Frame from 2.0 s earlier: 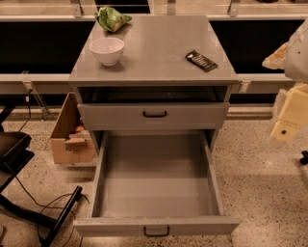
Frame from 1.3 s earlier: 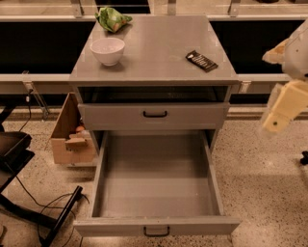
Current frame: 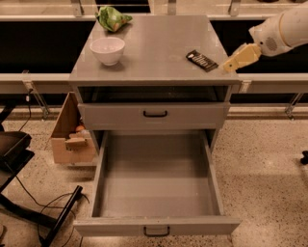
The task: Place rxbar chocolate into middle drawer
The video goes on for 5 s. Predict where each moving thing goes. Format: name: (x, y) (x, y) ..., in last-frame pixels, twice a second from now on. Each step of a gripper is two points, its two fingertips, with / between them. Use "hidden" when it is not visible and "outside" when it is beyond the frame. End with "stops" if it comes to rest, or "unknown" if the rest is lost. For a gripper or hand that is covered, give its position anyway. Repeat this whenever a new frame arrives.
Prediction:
dark chocolate rxbar: (202, 61) (202, 61) (202, 61) (202, 61) (202, 61) (202, 61) (202, 61) (201, 61) (198, 63) (202, 61) (214, 54)
robot gripper with yellow fingers: (221, 71)/(249, 31) (208, 66)/(238, 31) (201, 64)/(231, 32) (195, 64)/(224, 35) (189, 66)/(218, 38) (185, 67)/(212, 41) (182, 68)/(207, 45) (183, 67)/(201, 51) (185, 64)/(190, 58) (190, 62)/(194, 56) (202, 56)/(206, 49)

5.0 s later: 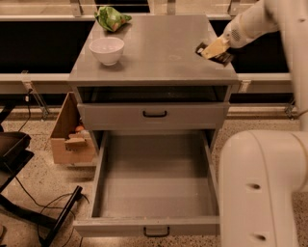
dark chocolate rxbar: (214, 54) (241, 42) (275, 24) (270, 57) (264, 90) (259, 115) (256, 125) (239, 138) (216, 152) (190, 167) (174, 176)
robot gripper with yellow fingers: (202, 56)/(206, 49) (226, 45)/(231, 37) (257, 29)/(262, 18) (252, 60)/(261, 48) (248, 91)/(259, 78) (244, 115)/(257, 101) (241, 125)/(253, 112) (225, 138)/(236, 126) (204, 151)/(214, 141) (180, 166)/(189, 157) (166, 176)/(173, 167)

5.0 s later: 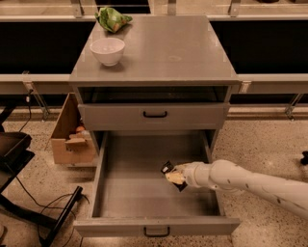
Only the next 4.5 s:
dark chocolate rxbar: (174, 176) (172, 182) (172, 187) stops
robot gripper with yellow fingers: (166, 176)/(173, 167) (163, 181)/(171, 173) (163, 186)/(171, 179) (164, 185)/(171, 178) (161, 188)/(174, 175) (160, 192)/(179, 172) (162, 194)/(185, 171) (179, 194)/(202, 161) (204, 195)/(224, 152) (223, 197)/(240, 146)

